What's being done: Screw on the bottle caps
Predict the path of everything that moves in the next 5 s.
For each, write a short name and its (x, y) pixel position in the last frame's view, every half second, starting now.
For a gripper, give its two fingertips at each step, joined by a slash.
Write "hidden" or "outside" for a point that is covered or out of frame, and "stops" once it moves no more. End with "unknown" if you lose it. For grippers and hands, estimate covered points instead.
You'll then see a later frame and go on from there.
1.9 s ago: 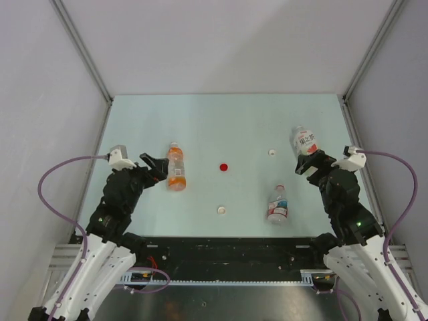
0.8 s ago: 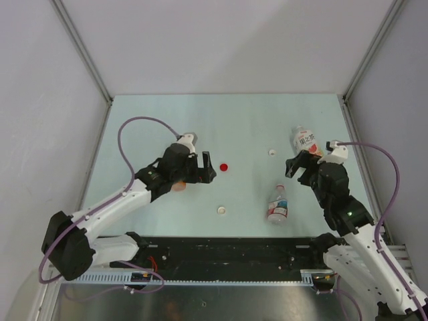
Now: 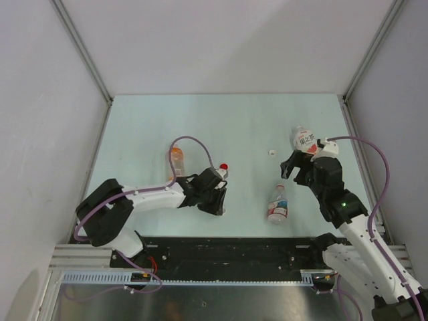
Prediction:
white bottle cap: (221, 210) hidden (225, 205) (225, 205) (227, 204) (246, 192) (242, 193) (231, 186) (230, 182) (229, 180) (244, 166)
robot's left gripper: (215, 211)/(222, 213) (220, 209)/(225, 211) (218, 207)/(224, 209) (220, 203)/(224, 204) (224, 203)/(224, 203) (244, 189)/(244, 189) (241, 188)/(241, 188) (229, 180)/(229, 180) (229, 178)/(229, 178) (228, 177)/(228, 177) (217, 160)/(225, 187)
robot's right gripper: (283, 164)/(305, 168) (282, 164)/(304, 169) (282, 164)/(304, 169) (283, 164)/(305, 169) (283, 164)/(305, 169) (278, 165)/(298, 168) (265, 163)/(279, 160) (242, 171)/(239, 170) (231, 184)/(227, 183) (228, 184)/(227, 183) (240, 169)/(240, 169)

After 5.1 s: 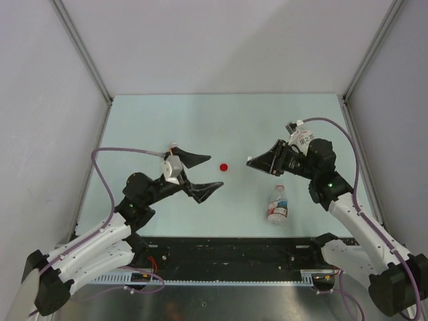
white bottle cap: (250, 160) hidden hidden hidden (245, 187) stops
large tea bottle with white and green label: (310, 150) (310, 150) (310, 150) (310, 150) (310, 150) (309, 151) (310, 147) (289, 136) (239, 140) (223, 154) (223, 153)
robot's left gripper: (211, 157)/(222, 180) (186, 163)/(206, 168) (180, 168)/(201, 170) (175, 171)/(197, 171) (175, 170)/(196, 170) (175, 170)/(196, 170) (175, 170)/(197, 171) (195, 160)/(213, 166) (217, 150)/(227, 167) (221, 151)/(227, 172) (230, 159)/(232, 181)
robot's right gripper: (247, 163)/(250, 163) (248, 184)/(254, 184) (243, 189)/(249, 188) (239, 187)/(256, 184) (264, 139)/(287, 134) (295, 139)/(315, 129) (298, 144)/(310, 139) (294, 104)/(310, 103) (219, 137)/(226, 124) (214, 145)/(219, 131) (218, 142)/(222, 127)

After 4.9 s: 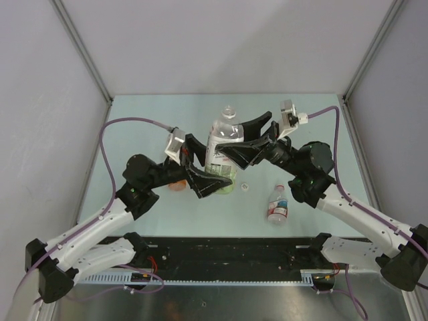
white bottle cap: (245, 187) (245, 187) (245, 187) (245, 187) (245, 187) (245, 187) hidden hidden hidden (253, 164) (245, 176)
large tea bottle with white and green label: (223, 152) (223, 153) (209, 152) (204, 168) (194, 174) (193, 175) (193, 175) (195, 176) (205, 184) (215, 188) (218, 190)
robot's left gripper: (229, 158)/(232, 180) (228, 163)/(231, 177) (211, 156)/(220, 170) (202, 170)/(213, 184) (194, 175)/(205, 188) (194, 175)/(205, 188) (193, 175)/(205, 188) (195, 176)/(206, 189) (203, 182)/(211, 198) (209, 188)/(216, 204) (213, 193)/(219, 209)
robot's right gripper: (218, 143)/(221, 127) (218, 145)/(222, 127) (235, 146)/(250, 127) (251, 160)/(274, 159) (238, 182)/(254, 179) (238, 186)/(249, 184) (241, 187)/(248, 185) (241, 186)/(247, 185) (243, 171)/(250, 169) (252, 166)/(256, 161) (246, 178)/(248, 173)

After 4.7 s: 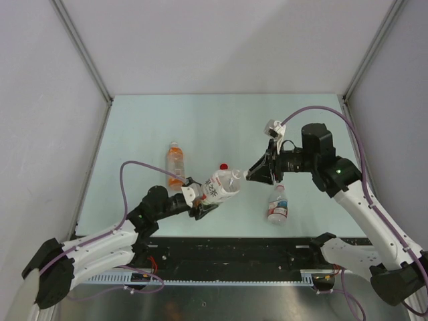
white bottle cap: (246, 175) (245, 178) (243, 182) (241, 181) (239, 173) (237, 162) hidden hidden (241, 144) (240, 160) (241, 179)
large tea bottle with white and green label: (217, 189) (218, 192) (220, 195) (219, 196) (218, 191) (218, 181) (220, 176) (223, 171) (222, 167) (221, 176) (220, 190)
robot's left gripper: (211, 188)/(218, 204) (216, 193)/(220, 210) (216, 194)/(220, 211) (215, 198)/(219, 214) (216, 194)/(220, 210) (214, 179)/(222, 193) (212, 175)/(222, 188) (217, 171)/(227, 185) (217, 164)/(228, 179) (217, 169)/(225, 186) (222, 187)/(224, 206)
robot's right gripper: (247, 176)/(249, 171) (246, 179)/(247, 173) (245, 182)/(247, 177) (241, 184)/(244, 178) (239, 175)/(242, 171) (235, 154)/(240, 152) (237, 148)/(243, 149) (230, 147)/(242, 148) (229, 154)/(247, 145) (245, 177)/(258, 154) (244, 195)/(247, 168)

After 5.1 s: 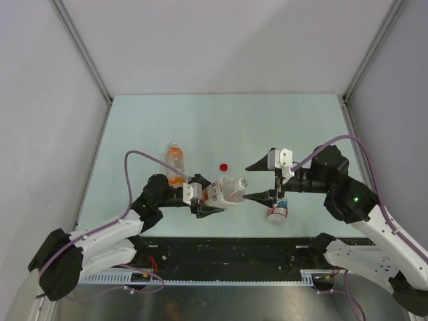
white bottle cap: (242, 183) (243, 185) (239, 173) (231, 151) (222, 136) (224, 150) (231, 168) (237, 185) (239, 190) (239, 178) hidden
large tea bottle with white and green label: (220, 193) (221, 194) (217, 185) (211, 171) (206, 160) (208, 170) (212, 182) (216, 194) (217, 197) (216, 188) (221, 169)
robot's left gripper: (223, 190)/(224, 208) (223, 191)/(224, 209) (218, 183)/(221, 201) (201, 166)/(212, 179) (202, 160)/(214, 172) (207, 173)/(216, 187) (213, 189)/(217, 206) (215, 194)/(216, 212) (215, 194)/(216, 212) (214, 190)/(216, 207) (211, 164)/(221, 179)
robot's right gripper: (243, 195)/(246, 170) (241, 192)/(241, 177) (235, 178)/(237, 169) (223, 140)/(229, 140) (212, 144)/(232, 145) (230, 173)/(244, 147) (239, 204)/(238, 173) (237, 201)/(236, 178) (237, 198)/(237, 183) (237, 188)/(237, 179) (238, 150)/(244, 148)

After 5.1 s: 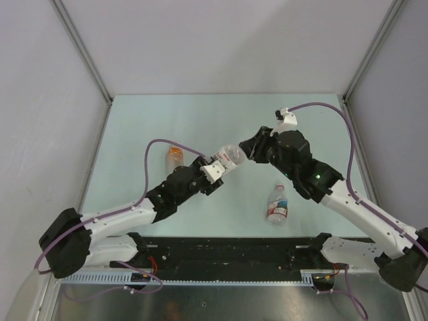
white bottle cap: hidden hidden hidden (241, 168) (245, 184) (245, 183) (240, 175) hidden hidden hidden hidden
large tea bottle with white and green label: (223, 162) (226, 161) (225, 165) (220, 179) (223, 191) (223, 190) (219, 185) (218, 171) (220, 168) (221, 167) (221, 160)
robot's left gripper: (211, 163)/(221, 176) (209, 163)/(220, 176) (215, 163)/(225, 177) (218, 177)/(222, 196) (219, 187)/(221, 205) (220, 188)/(221, 206) (217, 186)/(220, 204) (205, 170)/(216, 184) (204, 170)/(217, 181) (206, 170)/(218, 181) (211, 161)/(224, 173)
robot's right gripper: (241, 144)/(247, 145) (245, 142)/(250, 144) (245, 151)/(260, 144) (256, 193)/(258, 163) (249, 198)/(247, 174) (244, 193)/(243, 177) (239, 185)/(239, 177) (232, 150)/(238, 150) (240, 143)/(244, 146) (241, 143)/(245, 147) (234, 140)/(252, 140)

